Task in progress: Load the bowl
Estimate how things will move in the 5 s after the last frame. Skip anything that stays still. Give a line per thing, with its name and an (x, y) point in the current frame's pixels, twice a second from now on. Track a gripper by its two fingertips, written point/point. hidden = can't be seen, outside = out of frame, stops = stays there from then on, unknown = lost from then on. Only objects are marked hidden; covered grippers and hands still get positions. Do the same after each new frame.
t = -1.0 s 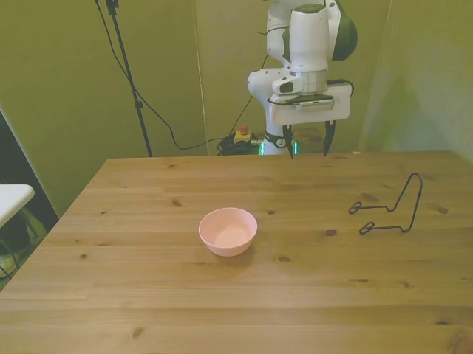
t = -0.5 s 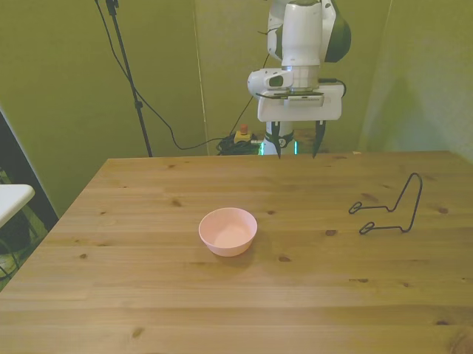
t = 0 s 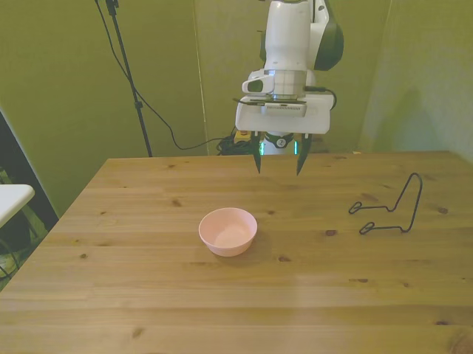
pink bowl: (228, 232) (228, 232) (228, 232) (229, 230) (230, 228) (232, 226) (276, 204) (328, 182) (369, 180) (384, 181) (390, 189)
gripper: (261, 169)/(296, 171) (250, 200)/(287, 204) (244, 221)/(279, 227) (241, 228)/(274, 234) (248, 230)/(267, 234) (256, 232)/(259, 232) (280, 213)/(280, 213) (346, 174)/(346, 174) (389, 162)/(389, 162) (398, 161)/(398, 161) (402, 165)/(402, 165)

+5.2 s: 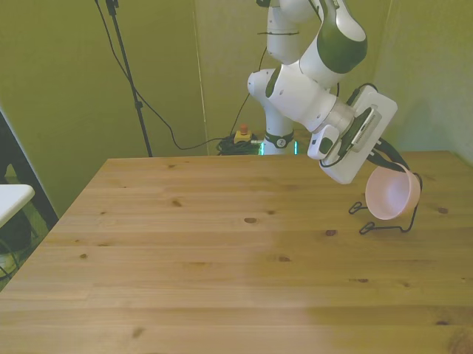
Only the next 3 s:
gripper: (403, 169)/(403, 169) (401, 173)/(401, 173) (400, 174)/(400, 174) (398, 174)/(398, 174) (397, 176)/(398, 174) (392, 175)/(400, 161) (354, 154)/(372, 132)

